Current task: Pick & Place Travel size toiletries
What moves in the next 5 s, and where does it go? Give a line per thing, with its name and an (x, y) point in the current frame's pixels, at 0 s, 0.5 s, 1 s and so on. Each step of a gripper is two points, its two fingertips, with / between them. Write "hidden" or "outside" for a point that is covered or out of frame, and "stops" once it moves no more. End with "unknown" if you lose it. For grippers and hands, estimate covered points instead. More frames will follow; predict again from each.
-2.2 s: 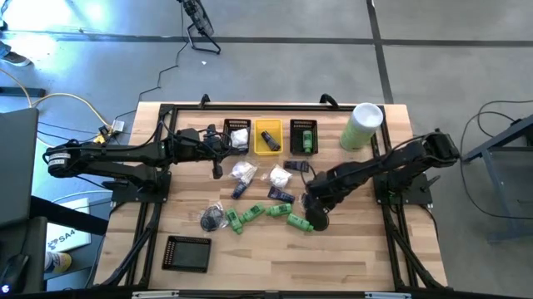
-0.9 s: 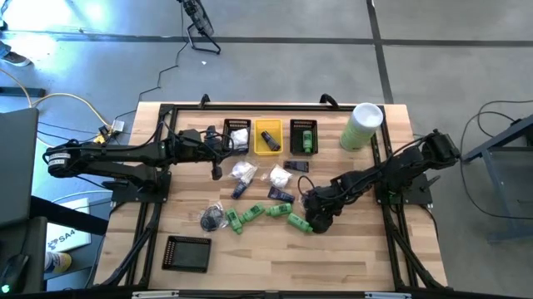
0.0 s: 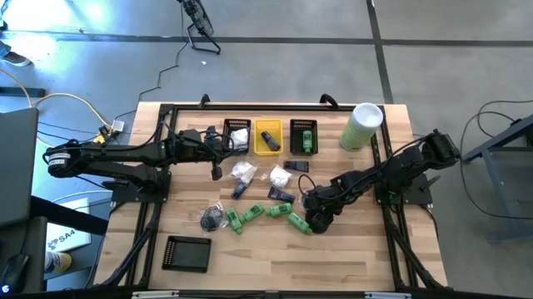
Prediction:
black round disc: (319, 223) (317, 225) (316, 228) (314, 230) (311, 225) (302, 193) (294, 161) (294, 139) (295, 126) (293, 123) (289, 122)
robot's left gripper: (237, 152)/(237, 152) (237, 152)/(237, 152) (237, 152)/(237, 152) (237, 152)/(237, 152) (237, 152)/(237, 152) (237, 152)/(237, 152) (238, 151)/(238, 151) (239, 136)/(240, 139) (244, 131)/(250, 144) (247, 129)/(253, 141) (247, 129)/(253, 141)
robot's right gripper: (322, 221)/(327, 216) (319, 227)/(324, 222) (320, 226)/(322, 223) (321, 225)/(322, 225) (319, 220)/(319, 220) (311, 190)/(311, 190) (303, 161)/(303, 161) (303, 137)/(303, 136) (305, 127)/(305, 127) (304, 123)/(304, 123) (294, 124)/(294, 124)

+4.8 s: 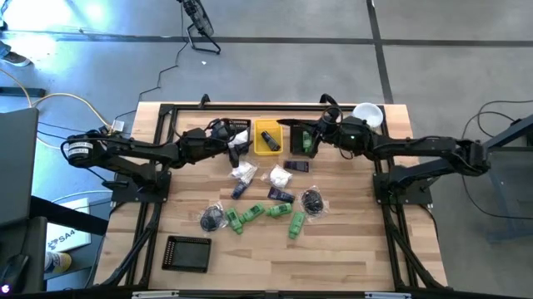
black round disc: (290, 122) (287, 123) (284, 124) (281, 125) stops
robot's left gripper: (247, 130)/(253, 141) (247, 124)/(253, 134) (265, 119)/(270, 130) (268, 117)/(272, 130) (275, 119)/(279, 132) (277, 123)/(279, 131) stops
robot's right gripper: (298, 123)/(298, 123) (294, 122)/(294, 122) (290, 123)/(290, 123) (290, 125)/(290, 125) (289, 126)/(289, 126) (289, 126)/(289, 126) stops

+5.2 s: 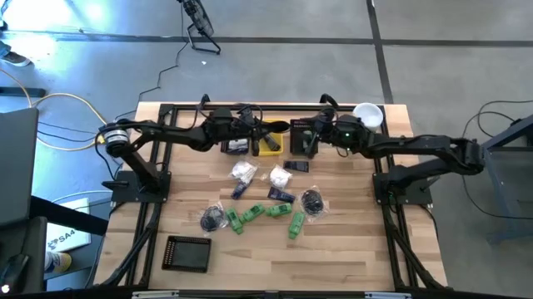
black round disc: (277, 127) (252, 153) (223, 205) (200, 238) (184, 247) (185, 248) (185, 249) (187, 251) (191, 253) stops
robot's left gripper: (276, 126)/(276, 128) (250, 153)/(250, 154) (222, 206)/(223, 207) (198, 233)/(200, 234) (183, 240)/(184, 241) (181, 240)/(184, 241) (180, 241)/(182, 242) (173, 242)/(177, 244) (176, 247)/(181, 250) (196, 231)/(198, 233) (216, 199)/(216, 199)
robot's right gripper: (294, 130)/(299, 120) (305, 115)/(312, 106) (300, 113)/(307, 105) (296, 115)/(302, 106) (297, 112)/(303, 103) (303, 104)/(309, 96) (306, 97)/(313, 89) stops

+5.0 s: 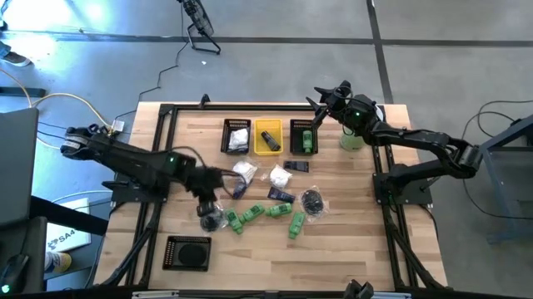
robot's left gripper: (216, 199)/(216, 199) (220, 173)/(220, 173) (226, 168)/(226, 168) (228, 169)/(228, 169) (231, 167)/(231, 167) (234, 156)/(234, 156) stops
robot's right gripper: (306, 97)/(314, 89) (306, 98)/(313, 89) (306, 99)/(313, 90) (301, 105)/(308, 97) (296, 113)/(302, 104) (295, 138)/(298, 129) (293, 153)/(293, 144) (303, 172)/(305, 164) (315, 189)/(318, 182) (319, 196)/(322, 189) (316, 193)/(320, 187)

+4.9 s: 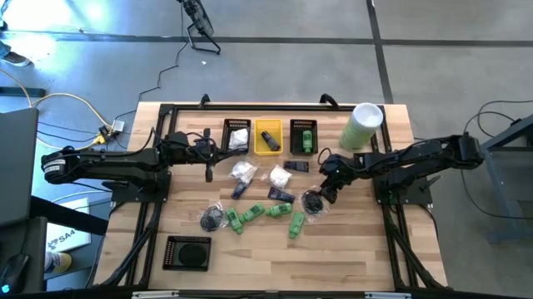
black item in clear wrapper: (312, 203) (312, 203) (311, 199) (310, 195) (308, 191) (302, 161) (302, 137) (296, 132) (289, 128) (280, 125) (275, 127)
robot's left gripper: (233, 155)/(233, 155) (233, 155)/(233, 155) (233, 154)/(233, 155) (233, 155)/(233, 155) (233, 155)/(233, 155) (233, 155)/(233, 155) (233, 147)/(233, 147) (231, 140)/(233, 145) (230, 136)/(234, 148) (231, 135)/(235, 146) (235, 135)/(239, 146)
robot's right gripper: (317, 193)/(320, 187) (315, 194)/(318, 187) (311, 197)/(312, 192) (311, 195)/(311, 195) (311, 180)/(311, 180) (309, 156)/(309, 156) (310, 135)/(310, 135) (313, 124)/(313, 124) (306, 122)/(306, 122) (290, 122)/(290, 122) (281, 122)/(281, 122)

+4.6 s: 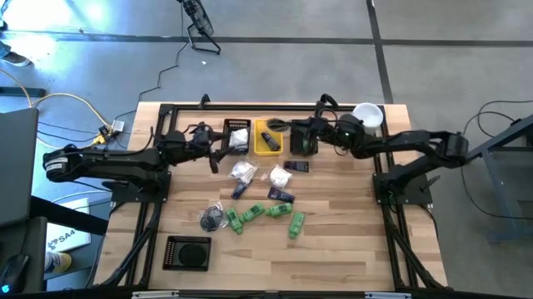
robot's left gripper: (232, 135)/(236, 147) (236, 134)/(240, 146) (249, 128)/(254, 139) (252, 126)/(256, 137) (256, 127)/(259, 139) (267, 125)/(269, 137) (268, 127)/(270, 138) (269, 129)/(270, 137) (269, 132)/(269, 134) stops

